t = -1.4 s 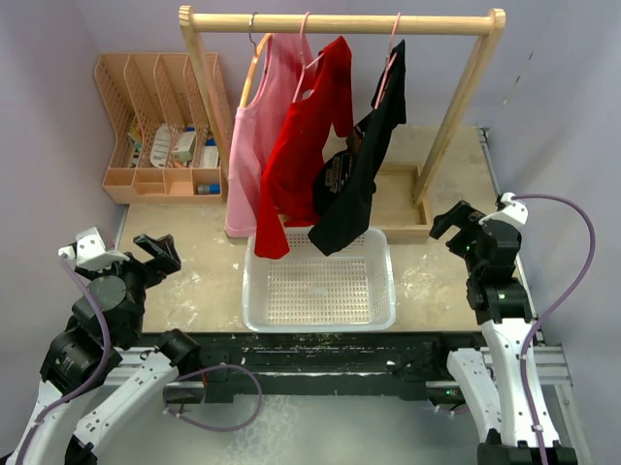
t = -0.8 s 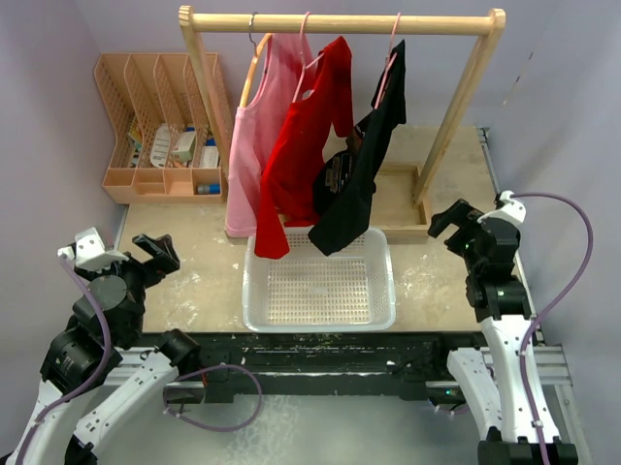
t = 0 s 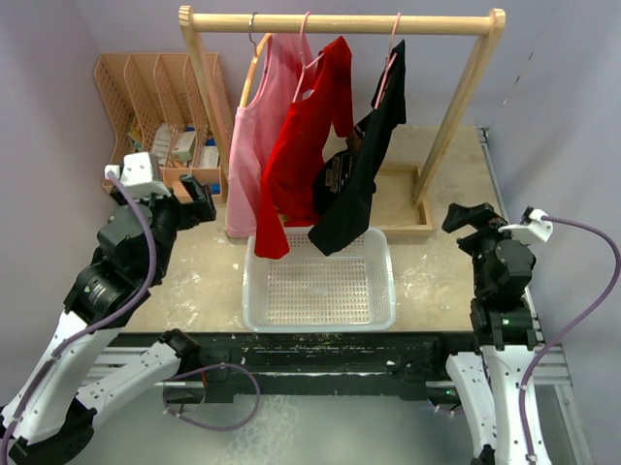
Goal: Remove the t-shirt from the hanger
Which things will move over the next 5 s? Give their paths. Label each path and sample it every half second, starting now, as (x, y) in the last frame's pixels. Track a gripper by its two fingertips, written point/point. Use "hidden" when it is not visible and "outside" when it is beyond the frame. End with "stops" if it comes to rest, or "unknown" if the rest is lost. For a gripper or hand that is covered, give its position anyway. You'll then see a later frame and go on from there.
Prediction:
pink t-shirt: (262, 134) (262, 134) (262, 134) (262, 134) (262, 134) (262, 134) (262, 134) (262, 133) (259, 131) (255, 126) (246, 139)
orange hanger: (259, 87) (259, 87) (259, 87) (259, 87) (259, 87) (259, 87) (259, 87) (259, 87) (255, 84) (248, 79) (238, 91)
robot's left gripper: (166, 189)/(209, 184) (188, 152)/(233, 150) (142, 148)/(191, 144) (132, 114)/(187, 111) (174, 86)/(225, 91) (218, 68)/(254, 76) (230, 70)/(261, 77) (245, 72)/(257, 75) (251, 73)/(254, 74) (243, 71)/(245, 71) (230, 83)/(233, 84)

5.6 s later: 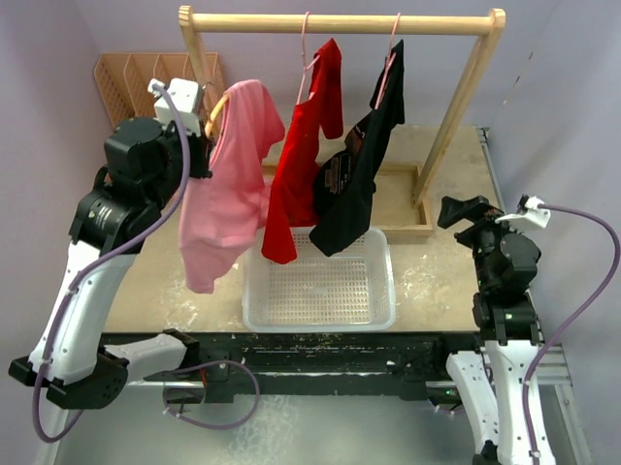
pink t-shirt: (227, 184) (217, 220) (215, 231) (213, 241) (213, 243) (213, 243) (213, 244) (213, 246) (213, 246) (227, 235) (228, 235)
orange hanger: (215, 146) (203, 181) (203, 197) (204, 213) (203, 216) (202, 216) (202, 217) (203, 219) (205, 219) (220, 217) (220, 219)
robot's left gripper: (208, 140)/(211, 140) (193, 172)/(196, 173) (194, 187)/(197, 188) (194, 205)/(197, 205) (197, 206)/(200, 206) (198, 204)/(201, 205) (198, 205)/(200, 206) (198, 207)/(201, 208) (200, 209)/(203, 209) (210, 213)/(213, 214) (211, 215)/(213, 216)
robot's right gripper: (445, 197)/(475, 211) (421, 168)/(452, 173) (321, 142)/(355, 130) (242, 160)/(270, 143) (224, 168)/(249, 151) (214, 180)/(237, 162) (214, 180)/(240, 164) (222, 170)/(237, 162) (235, 165)/(235, 165) (288, 129)/(288, 129) (293, 136)/(293, 136)

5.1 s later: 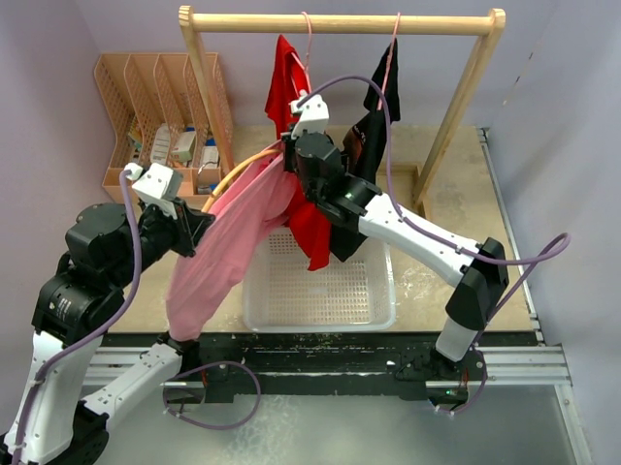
pink t-shirt: (228, 235) (222, 240) (231, 236) (240, 233) (247, 251) (250, 260) stops
orange hanger: (220, 219) (215, 221) (219, 198) (229, 185) (229, 154) (231, 115) (232, 78) (230, 67) (221, 65) (233, 84) (233, 107)
robot's left gripper: (211, 215)/(213, 216) (206, 218)/(208, 219) (201, 217)/(203, 218) (207, 217)/(209, 218) (218, 186)/(221, 186) (219, 130)/(222, 130) (230, 91)/(233, 91) (233, 67)/(236, 67) (218, 66)/(221, 66) (211, 79)/(246, 72) (191, 87)/(230, 84)
robot's right gripper: (293, 137)/(293, 137) (293, 148)/(293, 148) (300, 150)/(300, 150) (304, 153)/(304, 153) (282, 186)/(282, 186) (280, 213)/(280, 213) (284, 212)/(284, 212) (283, 217)/(283, 217) stops

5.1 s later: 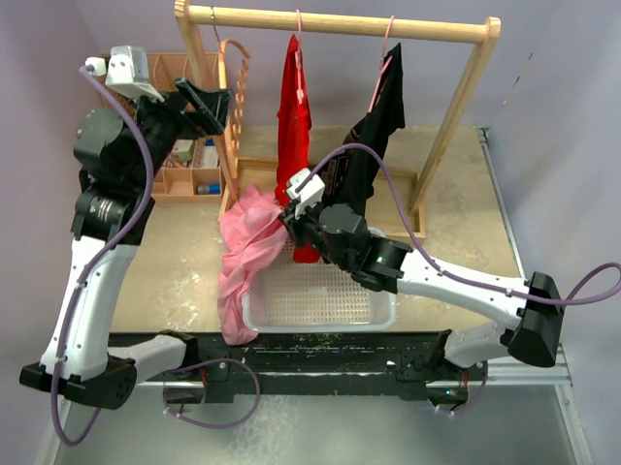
pink t-shirt: (248, 257) (273, 210) (319, 191) (338, 198) (334, 211) (331, 225) (315, 254) (315, 280) (317, 286) (319, 292) (321, 292)
orange hanger: (232, 111) (223, 101) (217, 99) (222, 100) (231, 98) (240, 97) (236, 99) (232, 99) stops
robot's left gripper: (191, 91)/(230, 90) (154, 115)/(196, 118) (146, 129)/(190, 133) (150, 131)/(194, 136) (155, 133)/(199, 137) (167, 144)/(209, 148) (169, 146)/(210, 150) (179, 145)/(219, 149) (204, 125)/(240, 136) (223, 95)/(256, 110) (277, 68)/(309, 86)
robot's right gripper: (279, 213)/(279, 213) (278, 143)/(278, 143) (345, 77)/(345, 77) (451, 44)/(451, 44) (470, 51)/(470, 51) (305, 116)/(305, 116) (304, 174)/(304, 174) (344, 230)/(344, 230) (340, 262)/(341, 261) (331, 272)/(362, 261) (333, 268)/(364, 254)

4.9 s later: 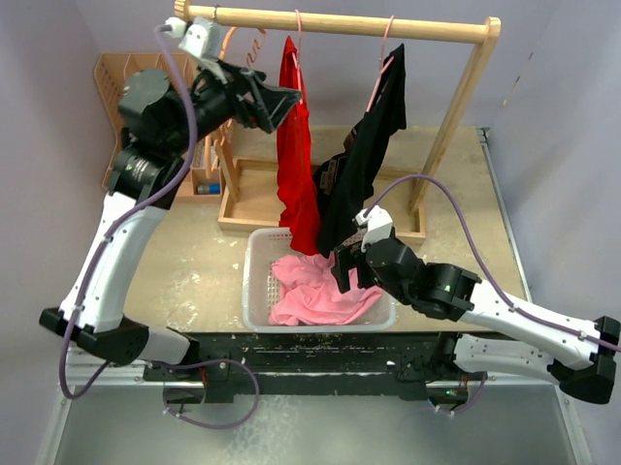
orange hanger: (227, 100) (232, 92) (229, 90) (224, 90) (222, 89) stops
red t-shirt: (296, 150) (296, 150) (295, 148) (293, 147) (292, 134) (280, 151) (268, 174) (259, 192) (259, 200) (257, 201) (264, 203)
pink hanger: (298, 91) (298, 91) (295, 89) (293, 89) (289, 73) (276, 89) (262, 114) (256, 135) (261, 140) (259, 141) (266, 155)
robot's left gripper: (266, 74)/(299, 91) (288, 68)/(309, 74) (297, 77)/(310, 80) (304, 74)/(304, 74) (293, 62)/(293, 62) (279, 67)/(279, 67) (254, 105)/(254, 105) (256, 127)/(256, 127) (262, 133)/(262, 133) (258, 139)/(258, 139) (262, 156)/(262, 156)
robot's right gripper: (332, 268)/(364, 254) (332, 261)/(363, 247) (332, 261)/(362, 247) (331, 260)/(361, 246) (329, 239)/(359, 223) (314, 192)/(344, 174) (285, 125)/(317, 114) (279, 107)/(307, 98) (264, 119)/(290, 110) (278, 116)/(279, 116) (308, 104)/(308, 104)

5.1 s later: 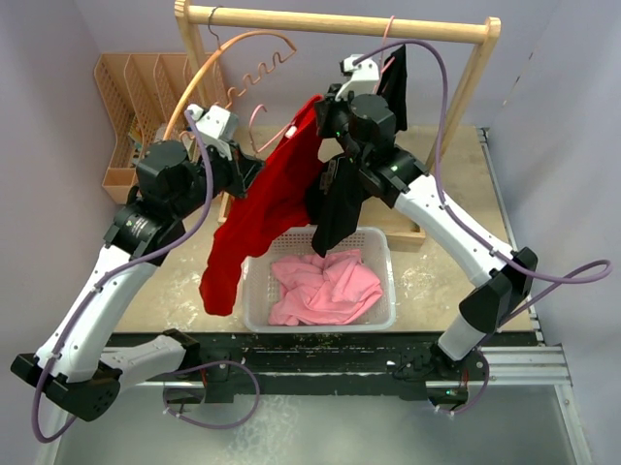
red t-shirt: (266, 203) (275, 203) (277, 215) (280, 239) (281, 242) (281, 242) (284, 232) (302, 187) (327, 155) (336, 144) (360, 179)
pink hanger: (268, 158) (267, 164) (274, 163) (287, 114) (283, 78) (274, 74) (275, 100) (274, 98) (264, 98) (275, 99) (266, 98)
robot's left gripper: (264, 162)/(264, 162) (263, 178)/(263, 178) (267, 174)/(267, 174) (289, 105)/(289, 105) (288, 67)/(288, 67) (276, 70)/(280, 71) (253, 76)/(287, 84) (246, 74)/(278, 87) (233, 78)/(266, 94) (233, 86)/(266, 100) (226, 92)/(260, 105)
robot's right gripper: (318, 102)/(318, 102) (331, 107)/(331, 107) (334, 130)/(334, 130) (318, 159)/(318, 159) (319, 169)/(319, 169) (318, 171)/(318, 171) (321, 159)/(321, 159) (335, 81)/(335, 81) (328, 33)/(328, 33) outside (353, 20)/(353, 20)

